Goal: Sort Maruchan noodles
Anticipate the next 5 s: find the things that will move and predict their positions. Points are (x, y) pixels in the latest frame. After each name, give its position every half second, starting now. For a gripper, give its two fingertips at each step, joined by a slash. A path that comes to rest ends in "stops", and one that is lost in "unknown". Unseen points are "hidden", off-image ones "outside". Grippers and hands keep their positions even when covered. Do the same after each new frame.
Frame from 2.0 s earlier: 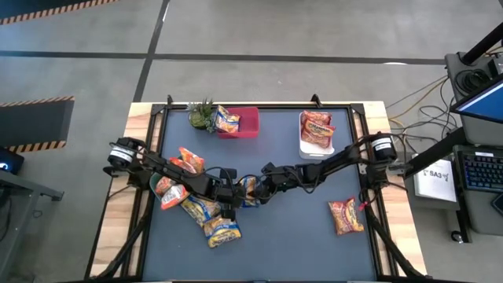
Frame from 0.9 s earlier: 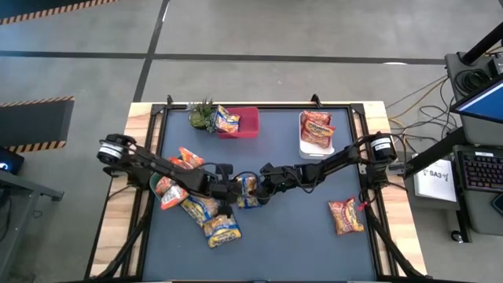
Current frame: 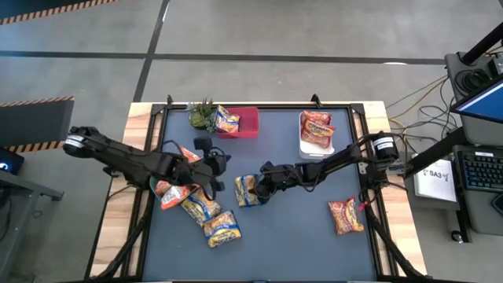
blue and yellow noodle packet: (248, 190) (248, 186) (246, 159) (248, 118) (250, 109) (249, 115) (250, 117) (249, 117) (249, 117) (251, 113) (253, 110)
robot's left gripper: (231, 156)/(231, 156) (225, 152)/(225, 152) (221, 153)/(221, 153) (217, 152)/(217, 152) stops
robot's right gripper: (248, 190)/(252, 186) (248, 183)/(250, 180) (249, 158)/(251, 156) (246, 115)/(250, 112) (252, 105)/(257, 103) (247, 111)/(252, 108) (247, 112)/(255, 109) (245, 107)/(253, 104) (250, 108)/(250, 107) (250, 103)/(250, 103) (247, 96)/(247, 96)

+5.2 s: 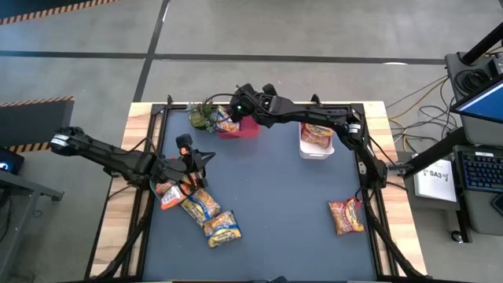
blue and yellow noodle packet: (253, 108) (255, 117) (259, 140) (261, 147) (263, 155) (264, 161) (257, 148) (246, 122) (247, 114) (249, 117) (250, 119)
robot's left gripper: (215, 153)/(215, 153) (215, 156)/(215, 156) (228, 168)/(228, 170) (247, 153)/(250, 168) (263, 151)/(264, 164) (263, 155)/(264, 162) (262, 153)/(263, 158) (232, 109)/(236, 112) (237, 106)/(241, 108) (245, 110)/(250, 111) (249, 113)/(257, 115)
robot's right gripper: (247, 95)/(247, 95) (256, 108)/(256, 107) (263, 140)/(263, 139) (267, 154)/(267, 154) (267, 157)/(267, 157) (267, 158)/(267, 157) (268, 159)/(269, 152) (284, 139)/(290, 128) (288, 137)/(295, 126) stops

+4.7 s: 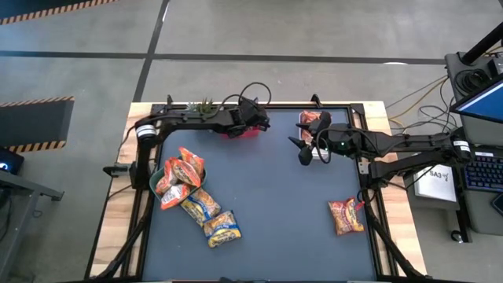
red noodle packet: (346, 216) (346, 216) (346, 216) (346, 216) (346, 216) (346, 216) hidden hidden (328, 218) (327, 218) (307, 198)
robot's left gripper: (248, 112)/(253, 113) (252, 115)/(260, 119) (250, 120)/(258, 128) (245, 155)/(249, 167) (238, 157)/(240, 171) (229, 141)/(235, 153) (227, 143)/(233, 154) (228, 144)/(234, 156) (237, 158)/(239, 171) (240, 162)/(242, 174) (241, 161)/(243, 174)
robot's right gripper: (289, 137)/(296, 126) (289, 137)/(296, 126) (289, 137)/(296, 126) (286, 165)/(289, 157) (299, 209)/(304, 203) (349, 223)/(355, 219) (350, 224)/(350, 224) (304, 196)/(304, 196) (324, 193)/(324, 193) (339, 229)/(339, 229) (307, 212)/(307, 212)

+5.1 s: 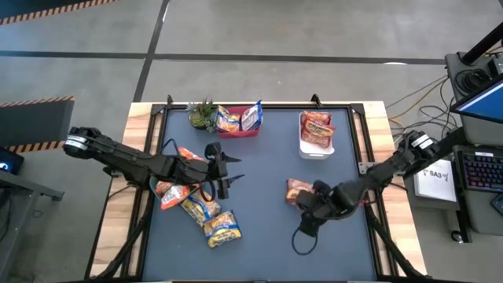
red noodle packet: (303, 193) (301, 193) (293, 193) (282, 192) stops
robot's left gripper: (241, 161)/(244, 174) (256, 169)/(257, 182) (269, 172)/(271, 182) (270, 184)/(270, 189) (281, 188)/(281, 188) (278, 189)/(278, 189) (272, 189)/(272, 189) (269, 187)/(269, 187) (268, 186)/(268, 186) (260, 182)/(260, 182) (248, 176)/(248, 176)
robot's right gripper: (303, 211)/(303, 211) (319, 192)/(319, 192) (292, 193)/(292, 193) (294, 183)/(294, 183) (291, 178)/(291, 178) (291, 177)/(291, 177) (290, 191)/(292, 189) (288, 184)/(292, 178) (290, 177)/(293, 170) (286, 172)/(287, 166) (277, 184)/(276, 178)

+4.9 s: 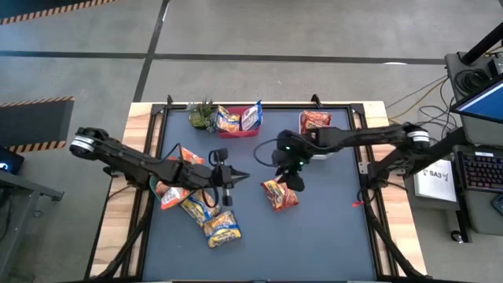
robot's left gripper: (249, 175)/(249, 175) (248, 177)/(248, 177) (248, 177)/(248, 177) (250, 179)/(250, 179) (251, 179)/(251, 179) (252, 179)/(252, 179) (252, 179)/(252, 179) (264, 184)/(264, 184) (269, 193)/(269, 193) (264, 193)/(264, 193) (264, 193)/(264, 193)
robot's right gripper: (277, 182)/(276, 176) (274, 185)/(272, 180) (273, 182)/(272, 176) (273, 190)/(270, 181) (269, 188)/(268, 183) (268, 185)/(268, 185) (273, 164)/(273, 164) (294, 180)/(294, 180) (288, 186)/(292, 183) (284, 181)/(291, 176) (277, 184)/(284, 178)

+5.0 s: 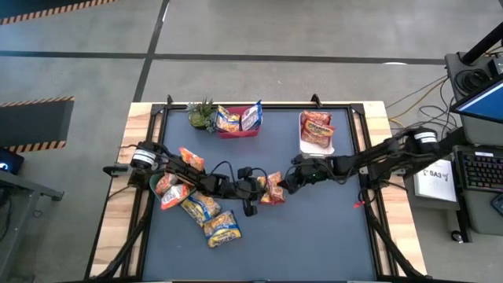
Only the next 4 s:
red noodle packet: (271, 189) (270, 188) (270, 188) (270, 189) (278, 179) (299, 156) (315, 139) stops
robot's left gripper: (264, 193)/(264, 193) (264, 194)/(264, 194) (265, 193)/(265, 193) (260, 186)/(260, 186) (247, 169)/(247, 169) stops
robot's right gripper: (277, 184)/(284, 178) (267, 189)/(272, 183) (268, 187)/(270, 183) (268, 187)/(270, 183) (273, 181)/(275, 176) (300, 161)/(301, 153) (312, 144)/(311, 137) stops

